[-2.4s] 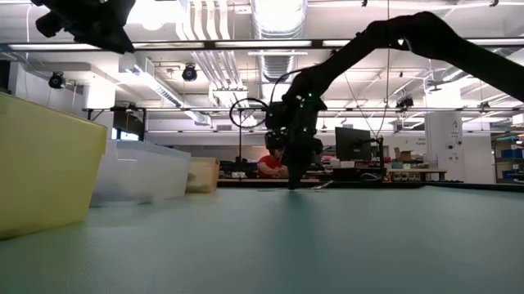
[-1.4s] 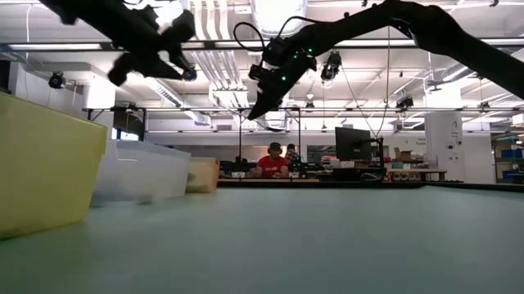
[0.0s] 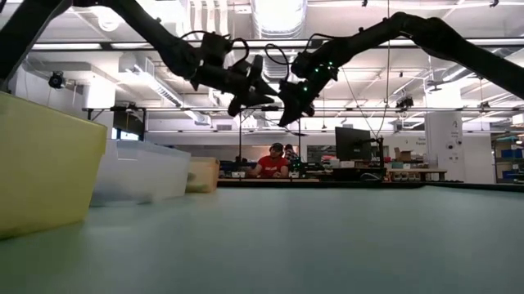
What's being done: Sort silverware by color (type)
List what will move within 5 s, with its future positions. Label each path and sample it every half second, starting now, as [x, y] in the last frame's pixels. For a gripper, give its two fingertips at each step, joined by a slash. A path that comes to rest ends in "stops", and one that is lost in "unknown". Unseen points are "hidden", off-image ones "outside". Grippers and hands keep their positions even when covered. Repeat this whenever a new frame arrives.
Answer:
metal spoon: [289, 130] [280, 108] [272, 87] [270, 86] [269, 84] [270, 89] [233, 93] [156, 81] hidden hidden hidden
robot's left gripper: [275, 98]/[278, 93] [255, 93]/[259, 89] [253, 84]/[257, 81] [251, 72]/[255, 68] [253, 68]/[253, 67] [257, 70]/[257, 70] [266, 78]/[266, 78] [151, 17]/[151, 17] outside outside [93, 6]/outside
robot's right gripper: [280, 126]/[280, 126] [271, 106]/[271, 106] [263, 81]/[263, 81] [262, 80]/[262, 80] [259, 76]/[259, 76] [267, 78]/[268, 77] [307, 62]/[309, 63] [325, 84]/[326, 84] [314, 73]/[315, 74] [361, 48]/[361, 51] [370, 40]/[369, 44]

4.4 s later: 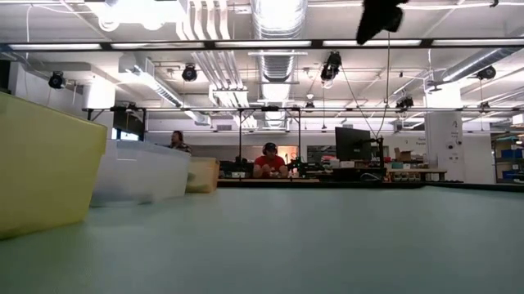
robot's left gripper: outside [68, 9]/outside outside [138, 11]/[137, 8] [150, 14]/[151, 14] [163, 24]/[166, 23] [183, 48]/[186, 49] [234, 99]/[234, 99] [248, 91]/[248, 91] [207, 83]/[208, 83] [169, 91]/[169, 91]
robot's right gripper: [356, 51]/[356, 53] [369, 32]/[369, 36] [378, 82]/[377, 85] [393, 97]/[393, 100] [388, 127]/[389, 129] [388, 136]/[389, 138] [393, 138]/[394, 140] stops

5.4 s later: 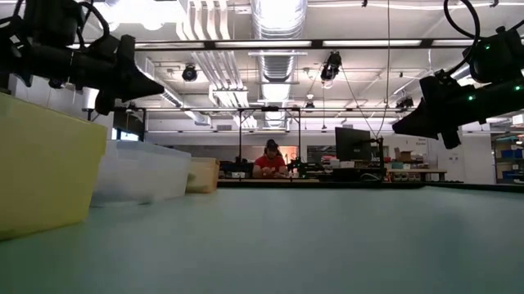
robot's left gripper: [163, 91]/[163, 91] [152, 79]/[152, 79] [137, 59]/[137, 59] [131, 46]/[131, 46] [131, 46]/[131, 46] [132, 48]/[132, 48] stops

